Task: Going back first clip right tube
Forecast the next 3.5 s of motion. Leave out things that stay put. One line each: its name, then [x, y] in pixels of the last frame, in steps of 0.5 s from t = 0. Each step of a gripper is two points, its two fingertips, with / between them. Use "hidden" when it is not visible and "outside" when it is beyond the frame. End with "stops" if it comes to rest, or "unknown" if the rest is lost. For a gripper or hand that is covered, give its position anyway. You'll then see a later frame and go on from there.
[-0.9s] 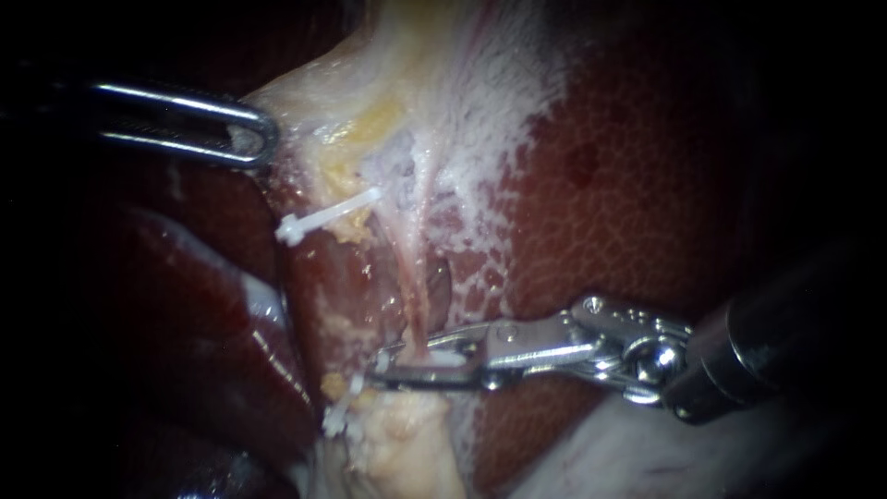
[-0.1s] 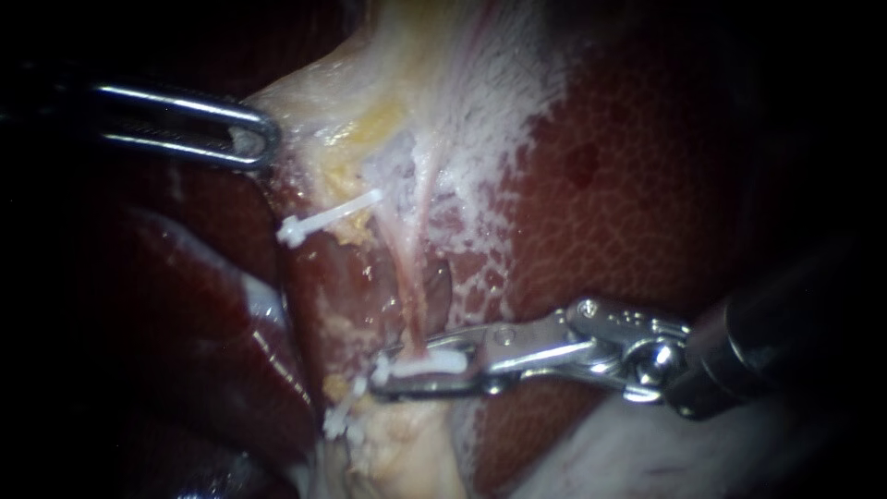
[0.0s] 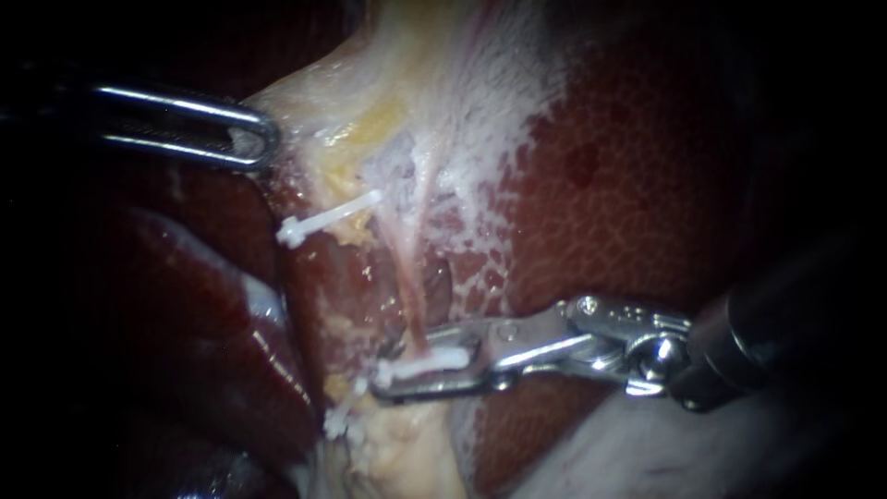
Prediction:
white surgical clip: [420, 363] [416, 365] [421, 366] [425, 367] [429, 367] [434, 367] [440, 366] [443, 366]
white surgical clip: [327, 218] [327, 219] [333, 226] [337, 232] [342, 236] [358, 241] [390, 251] [420, 259]
pale yellowish gallbladder: [383, 109] [383, 111] [385, 114] [388, 116] [391, 118] [397, 121] [408, 124] [418, 127]
left gripper: [277, 146]/[273, 140] [277, 148]/[273, 143] [283, 158]/[277, 152] [287, 166]/[282, 159] [292, 171]/[288, 165] [309, 181]/[305, 175] [342, 200]/[338, 193] [374, 216]/[370, 209]
right gripper: [381, 351]/[374, 394] [387, 320]/[383, 405] [430, 313]/[425, 401] [490, 274]/[497, 370] [531, 247]/[543, 348] [542, 241]/[553, 342] [549, 241]/[559, 342] [550, 242]/[561, 343]

